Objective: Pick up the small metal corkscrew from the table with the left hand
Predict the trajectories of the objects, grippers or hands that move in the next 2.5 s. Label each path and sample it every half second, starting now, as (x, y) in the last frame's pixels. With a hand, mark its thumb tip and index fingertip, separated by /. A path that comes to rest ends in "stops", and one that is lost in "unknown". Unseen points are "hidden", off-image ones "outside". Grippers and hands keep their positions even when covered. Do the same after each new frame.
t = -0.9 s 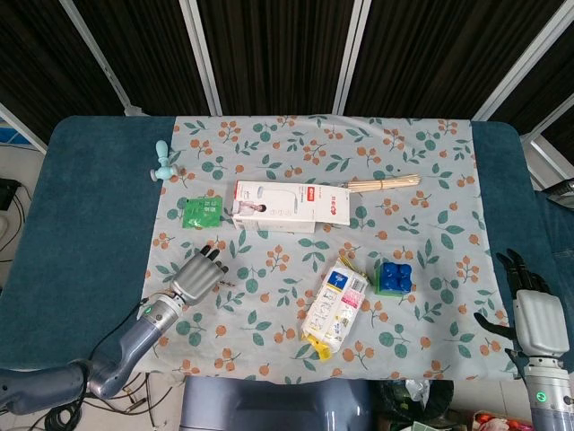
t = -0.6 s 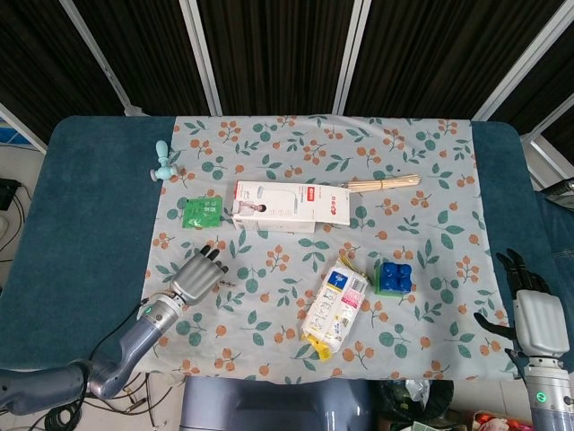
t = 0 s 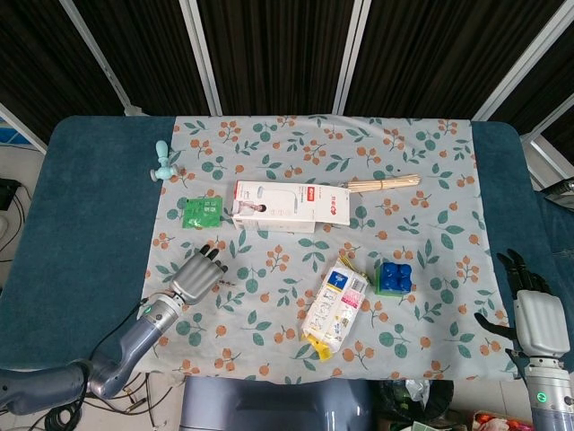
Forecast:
small metal corkscrew: (218, 281) (217, 279) (217, 276) (225, 261) (237, 245) (247, 233)
left robot hand: (216, 278)/(223, 270) (215, 276)/(222, 268) (215, 273)/(222, 266) (224, 258)/(230, 251) (234, 242)/(239, 235) (243, 232)/(248, 223)

